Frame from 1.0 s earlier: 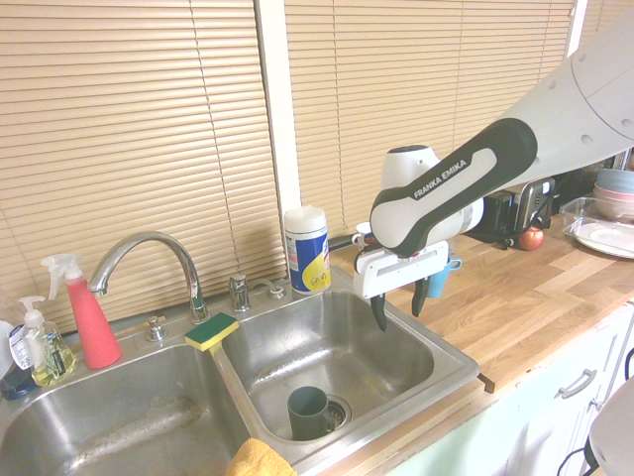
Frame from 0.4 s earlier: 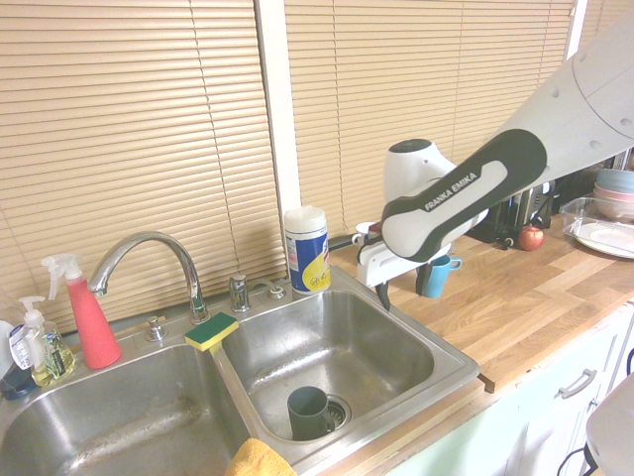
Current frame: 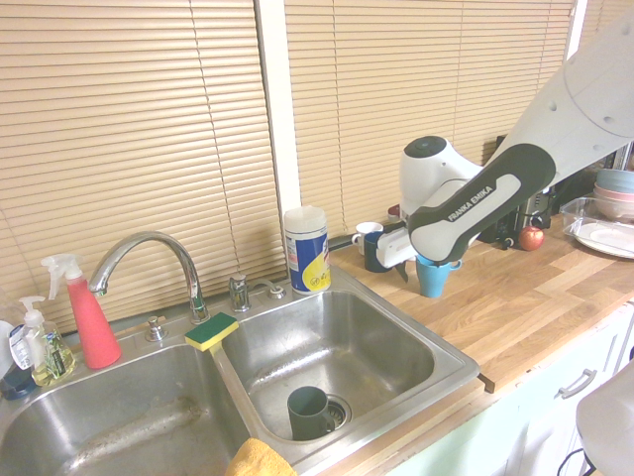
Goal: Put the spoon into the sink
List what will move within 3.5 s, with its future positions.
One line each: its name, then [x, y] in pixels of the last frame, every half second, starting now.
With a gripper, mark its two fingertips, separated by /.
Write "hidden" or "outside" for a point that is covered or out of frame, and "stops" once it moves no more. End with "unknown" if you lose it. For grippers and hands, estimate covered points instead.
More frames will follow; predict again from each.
metal spoon: hidden [419, 264] [419, 264] [419, 264] [417, 263] [418, 243] [389, 251] [346, 276]
white robot gripper with black fingers: [406, 282]/[436, 267] [405, 263]/[435, 249] [403, 256]/[428, 244] [403, 252]/[421, 243] [407, 248]/[413, 244] [411, 223]/[416, 220] [382, 233]/[387, 230] [335, 261]/[340, 258]

